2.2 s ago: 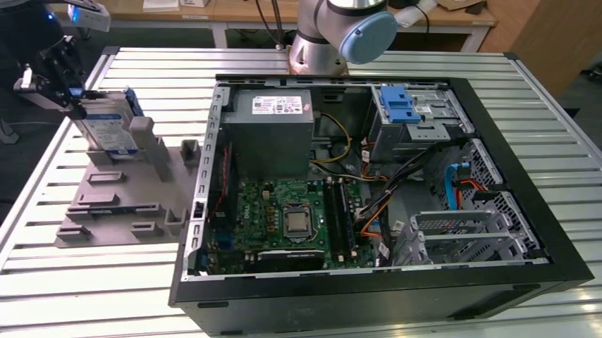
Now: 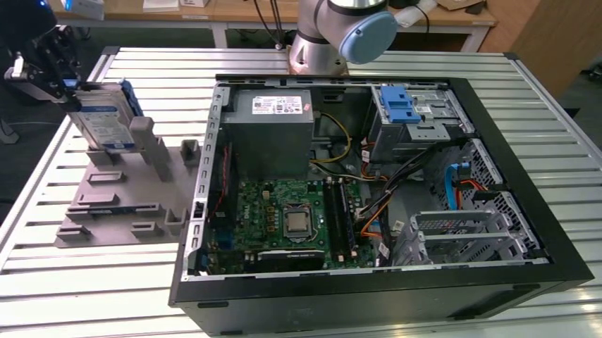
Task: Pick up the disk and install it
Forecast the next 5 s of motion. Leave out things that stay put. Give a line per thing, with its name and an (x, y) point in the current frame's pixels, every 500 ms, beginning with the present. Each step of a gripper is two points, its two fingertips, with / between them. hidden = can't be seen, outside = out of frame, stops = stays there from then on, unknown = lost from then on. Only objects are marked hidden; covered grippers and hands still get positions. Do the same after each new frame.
hard disk in blue caddy: (108, 118) (107, 117) (106, 115) (106, 113) (105, 111) (104, 110) (103, 109) (103, 108) stops
black robot gripper: (72, 108)/(77, 95) (71, 106)/(76, 93) (70, 105)/(75, 91) (69, 103)/(73, 90) (67, 101)/(72, 88) (66, 100)/(71, 87) (65, 98)/(70, 85) (65, 97)/(69, 84) stops

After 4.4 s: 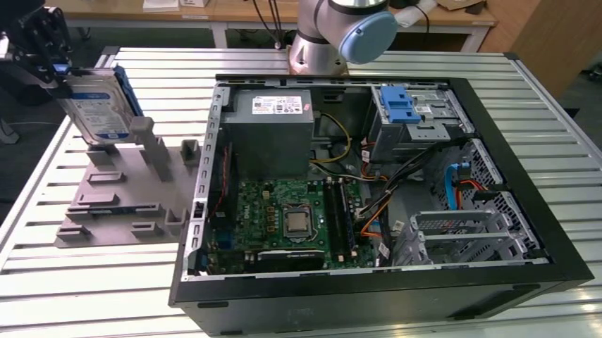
hard disk in blue caddy: (102, 106) (101, 105) (101, 104) (100, 103) (99, 100) (98, 98) (97, 97) (96, 95) (95, 93) stops
black robot gripper: (63, 95)/(68, 82) (62, 94)/(67, 81) (62, 93)/(66, 80) (60, 91)/(65, 78) (59, 89)/(63, 76) (57, 86)/(62, 73) (56, 84)/(61, 71) (54, 82)/(59, 69) (53, 80)/(58, 67) stops

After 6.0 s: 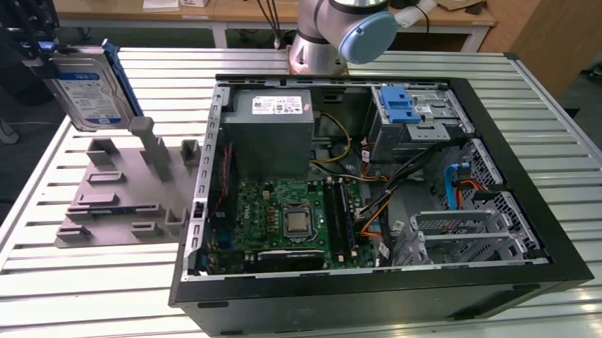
hard disk in blue caddy: (92, 88) (92, 87) (91, 87) (91, 86) (90, 85) (90, 84) (89, 83) (88, 81) (88, 80) stops
black robot gripper: (49, 75)/(55, 62) (49, 74)/(54, 61) (48, 74)/(54, 60) (47, 73)/(53, 59) (47, 71)/(52, 58) (46, 70)/(51, 57) (45, 69)/(51, 56) (44, 67)/(50, 54) (43, 66)/(48, 52) stops

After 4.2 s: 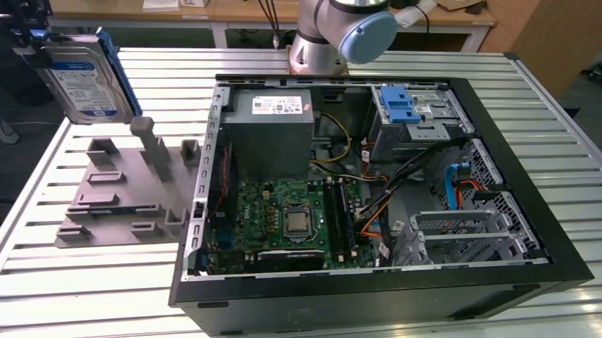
hard disk in blue caddy: (87, 79) (87, 78) (86, 76) (85, 75) (85, 74) (84, 73) (84, 72) (83, 71) stops
black robot gripper: (42, 65)/(48, 52) (41, 64)/(47, 50) (40, 62)/(45, 49) (38, 61)/(44, 48) (38, 59)/(43, 46) (37, 58)/(42, 45) (36, 57)/(41, 44) (35, 56)/(41, 43) (34, 54)/(40, 41) stops

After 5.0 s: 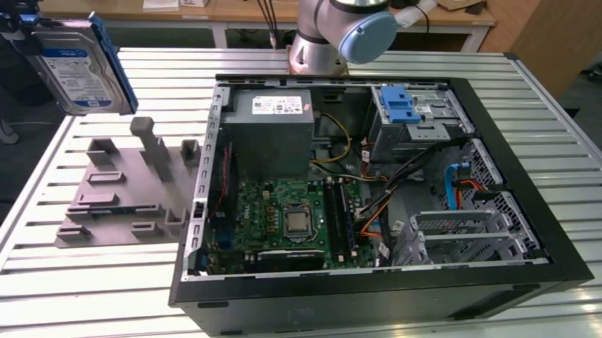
hard disk in blue caddy: (81, 68) (80, 66) (79, 64) (77, 61) (75, 56) (72, 51) (68, 45) (65, 39) (62, 33) (58, 26) (55, 19)
black robot gripper: (32, 52)/(38, 38) (31, 50)/(37, 37) (29, 48)/(35, 35) (26, 44)/(33, 31) (22, 39)/(29, 26) (18, 33)/(24, 20) (13, 26)/(20, 13) (8, 19)/(15, 6) (4, 12)/(10, 2) outside outside

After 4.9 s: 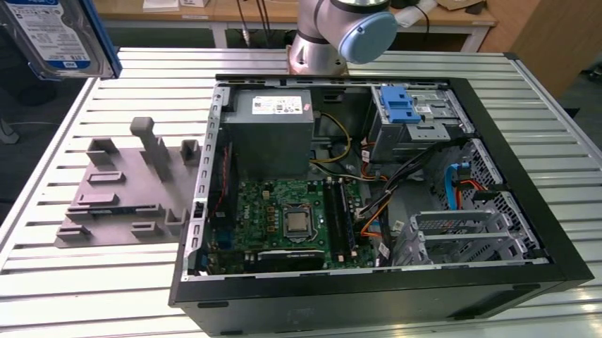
hard disk in blue caddy: (56, 21) (53, 15) (53, 11) (57, 11) (61, 11) (66, 10) (72, 10) (78, 10) (80, 10) (82, 10) (87, 10)

